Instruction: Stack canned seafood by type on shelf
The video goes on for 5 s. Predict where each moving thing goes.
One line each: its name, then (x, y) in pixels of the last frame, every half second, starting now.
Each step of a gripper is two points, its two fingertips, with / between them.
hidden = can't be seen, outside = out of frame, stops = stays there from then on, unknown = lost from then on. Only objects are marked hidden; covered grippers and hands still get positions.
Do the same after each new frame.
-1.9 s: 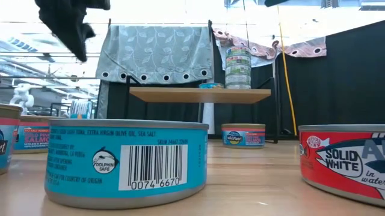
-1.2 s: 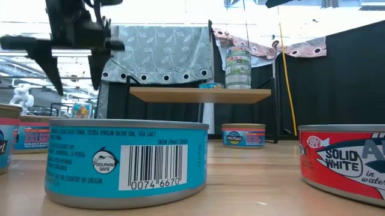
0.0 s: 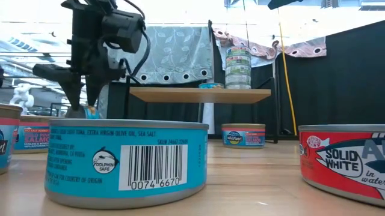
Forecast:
blue tuna can: (81, 123) (84, 122) (100, 101) (192, 9) (196, 41) (208, 44) (201, 41) (196, 35) (196, 30) (195, 26) (194, 25)
robot's left gripper: (89, 105)/(74, 108) (90, 117)/(75, 120) (103, 95)/(94, 95) outside (196, 48)/(199, 40) (204, 47)/(207, 39) (196, 43)/(199, 34) (199, 36)/(202, 27) (202, 31)/(203, 22) (203, 27)/(204, 17) (202, 27)/(203, 16)
robot's right gripper: outside/(269, 8) outside/(270, 10) outside/(272, 12) outside outside (266, 3)/outside (238, 14)/outside (220, 30)/(214, 11) (204, 32)/(201, 12) (198, 32)/(194, 11) (194, 28)/(192, 19)

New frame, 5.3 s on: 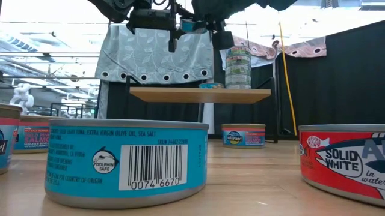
blue tuna can: (194, 25) (195, 10) (195, 3) (195, 2) (199, 6) (209, 42) (210, 54) (209, 62) (209, 71) (210, 74) (211, 74)
robot's left gripper: (202, 27)/(203, 17) (201, 14)/(201, 4) (203, 4)/outside (203, 5)/outside (189, 8)/outside outside outside outside outside stops
robot's right gripper: (194, 27)/(193, 24) (203, 29)/(199, 8) (202, 10)/outside (199, 6)/outside (203, 10)/(201, 1) (214, 50)/(214, 42) (209, 59)/(210, 52) (211, 70)/(211, 63) (211, 78)/(210, 71) (212, 78)/(212, 70) (213, 76)/(213, 68)

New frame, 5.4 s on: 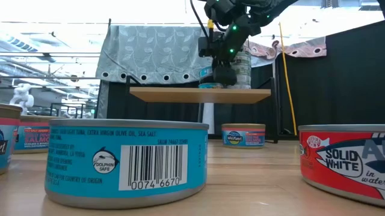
blue tuna can: (126, 163) (126, 163) (126, 163) (126, 163) (126, 163) (126, 163) (126, 163) (126, 163) (127, 163) (106, 137) (90, 112)
robot's left gripper: outside outside outside outside outside outside (153, 10)/outside outside (80, 83)/(79, 82) (69, 138)/(68, 138) (67, 164)/(67, 164)
robot's right gripper: (213, 80)/(212, 70) (212, 80)/(212, 68) (214, 78)/(214, 69) (214, 76)/(215, 68) (215, 74)/(216, 66) (214, 43)/(215, 35) outside/(277, 10) outside/(254, 15) outside/(247, 10) (257, 27)/(241, 49) (265, 13)/(217, 26)

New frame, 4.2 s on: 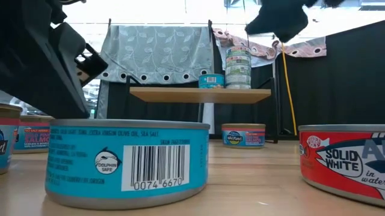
blue tuna can: (128, 164) (92, 119) (94, 114) (103, 115) (107, 116) (109, 116) (112, 115) (177, 61) (210, 28) (212, 36) (209, 52)
robot's left gripper: (76, 123)/(75, 123) (69, 146)/(69, 146) (80, 154)/(80, 154) (99, 48)/(99, 48) (74, 45)/(74, 45) (77, 48)/(77, 47) (83, 44)/(83, 39) (108, 20)/(113, 7) (136, 18)/(149, 18) outside/(150, 0) outside
robot's right gripper: (263, 4)/(247, 30) (258, 18)/(231, 43) (234, 7)/(194, 13) (186, 60)/(162, 49) (163, 42)/(122, 46) (140, 95)/(101, 89) (139, 108)/(119, 105) (189, 63)/(181, 60) (215, 19)/(217, 13) (213, 32)/(215, 27) (209, 54)/(209, 48)

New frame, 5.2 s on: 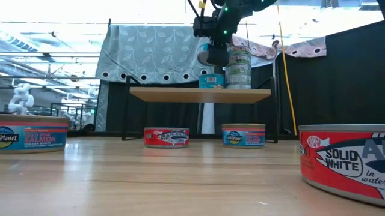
blue tuna can: (211, 55) (209, 65) (209, 66) (210, 66) (212, 65) (212, 65) (212, 66) (212, 69) stops
robot's left gripper: outside outside outside outside outside outside (137, 1)/outside (138, 2)/outside (139, 2)/(148, 0) (141, 5)/outside (142, 66)/(142, 66)
robot's right gripper: (211, 57)/(211, 51) (209, 67)/(208, 61) (211, 69)/(210, 62) (211, 70)/(210, 60) (212, 69)/(212, 57) (214, 67)/(215, 57) (212, 68)/(213, 60) (213, 68)/(213, 59) (211, 55)/(213, 47) outside/(251, 7) (290, 5)/(271, 29)

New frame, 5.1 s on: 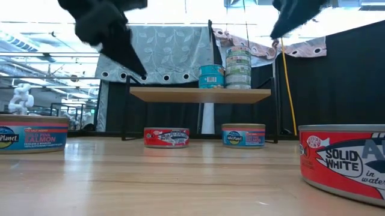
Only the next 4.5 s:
red tuna can: (167, 137) (167, 137) (167, 137) (165, 135) (160, 128) (156, 124) (153, 124) (156, 111) (161, 86) hidden
robot's left gripper: (146, 76)/(146, 76) (151, 114)/(151, 114) (146, 126)/(146, 126) (142, 132)/(142, 132) (131, 138)/(131, 138) (134, 74)/(134, 74) (128, 54)/(128, 54) (127, 56)/(126, 55) outside outside
robot's right gripper: (289, 20)/(273, 37) (224, 31)/(219, 36) (204, 45)/(203, 48) (194, 81)/(194, 81) (180, 81)/(178, 77) (171, 101)/(178, 101) (155, 121)/(165, 118) (151, 121)/(156, 121) (172, 34)/(175, 41) outside

